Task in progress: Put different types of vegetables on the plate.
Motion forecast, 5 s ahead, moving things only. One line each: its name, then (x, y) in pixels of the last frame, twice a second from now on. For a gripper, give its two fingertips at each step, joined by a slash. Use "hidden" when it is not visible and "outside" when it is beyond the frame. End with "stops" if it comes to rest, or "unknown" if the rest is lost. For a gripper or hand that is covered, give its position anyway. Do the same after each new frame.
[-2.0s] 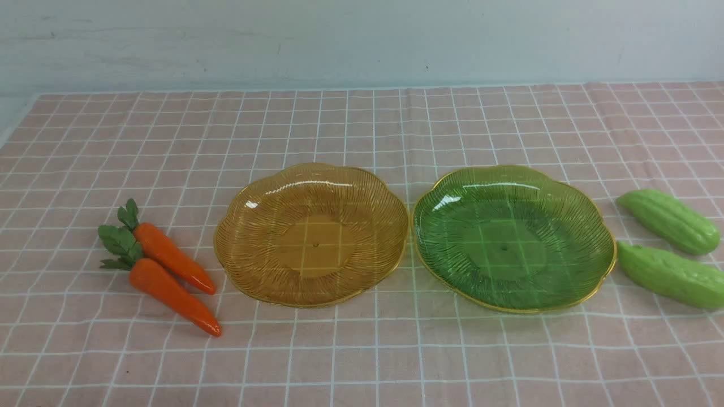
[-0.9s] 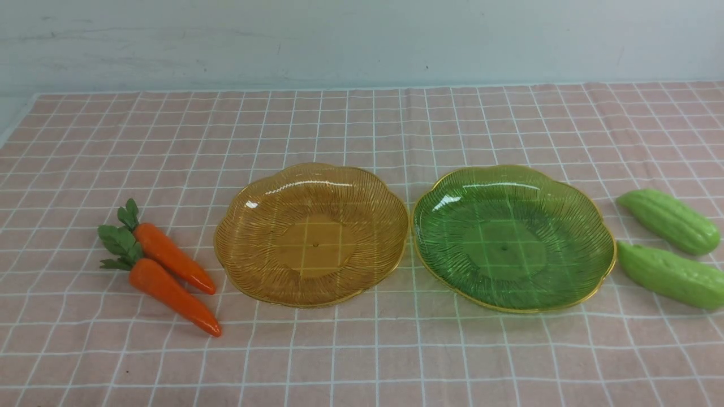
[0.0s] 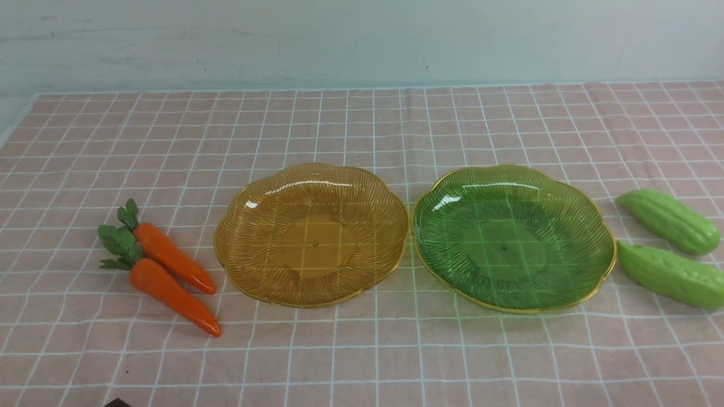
green gourd: (674, 275) (674, 275) (674, 275) (674, 275) (674, 268) (690, 218) (612, 211) (493, 234) (466, 256) (460, 260) (460, 260)
green gourd: (670, 220) (670, 220) (670, 220) (670, 220) (670, 220) (670, 220) (670, 220) (670, 220) (670, 220) (656, 206) (587, 173)
robot's left gripper: outside (111, 403)/(111, 403) outside outside/(168, 403) outside/(168, 403) outside/(168, 403) outside/(168, 403) (143, 403)/(167, 396) (143, 402)/(167, 394) (143, 402)/(167, 394) (132, 370)/(159, 359)
robot's right gripper: outside outside outside (669, 274)/outside (660, 298)/(697, 268) (690, 270)/(723, 251) (572, 215)/(605, 212) (495, 235)/(541, 221) (634, 198)/(689, 180) (652, 229)/(685, 217) (517, 161)/(548, 163)

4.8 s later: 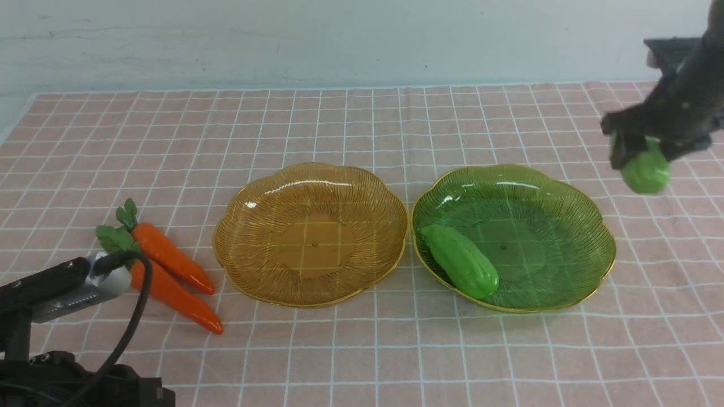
orange carrot: (161, 282) (161, 282) (161, 282) (161, 282) (166, 257) (173, 227) (228, 216) (288, 219) stops
orange carrot: (165, 250) (165, 250) (165, 250) (165, 250) (164, 250) (162, 250) (162, 250) (162, 250) (162, 250) (197, 203) (244, 174)
green gourd: (639, 159) (509, 193) (510, 224) (526, 219) stops
robot's left gripper: (142, 397)/(166, 388) (100, 333)/(142, 314) (115, 310)/(159, 281) (155, 299)/(188, 269) (163, 311)/(183, 294) (159, 279)/(174, 271) (264, 196)/(284, 188) (135, 236)/(182, 214) (161, 256)/(183, 247) (260, 178)/(275, 174) (323, 175)/(357, 170)
robot's right gripper: (577, 153)/(610, 156) (484, 198)/(517, 189) (459, 165)/(513, 154) (458, 141)/(508, 135) (458, 142)/(507, 136) (464, 137)/(501, 131) (530, 132)/(530, 132) (546, 171)/(546, 171) (546, 171)/(546, 171) (568, 145)/(568, 145) (675, 103)/(675, 103)

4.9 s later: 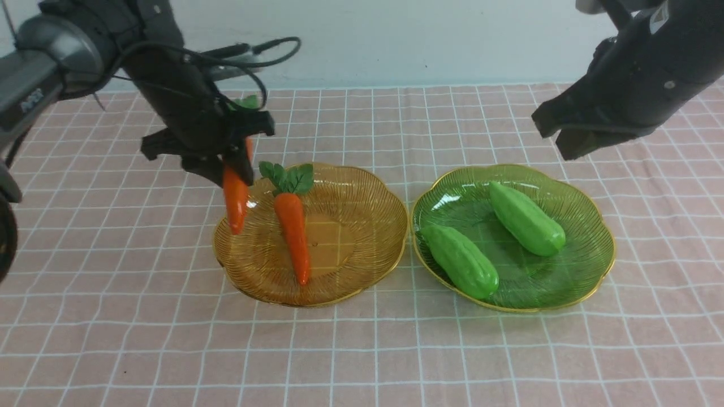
orange carrot: (238, 170) (287, 202) (324, 225) stops
robot's left gripper: (323, 174)/(356, 170) (337, 174)/(340, 174) (336, 177)/(336, 177) (307, 138)/(307, 138) (230, 67)/(230, 67) (52, 230)/(52, 230) (63, 330)/(63, 330) (79, 364)/(79, 364) (22, 398)/(22, 398) outside outside
robot's right gripper: (635, 98)/(635, 98) outside (696, 228)/(696, 228) outside outside outside stops

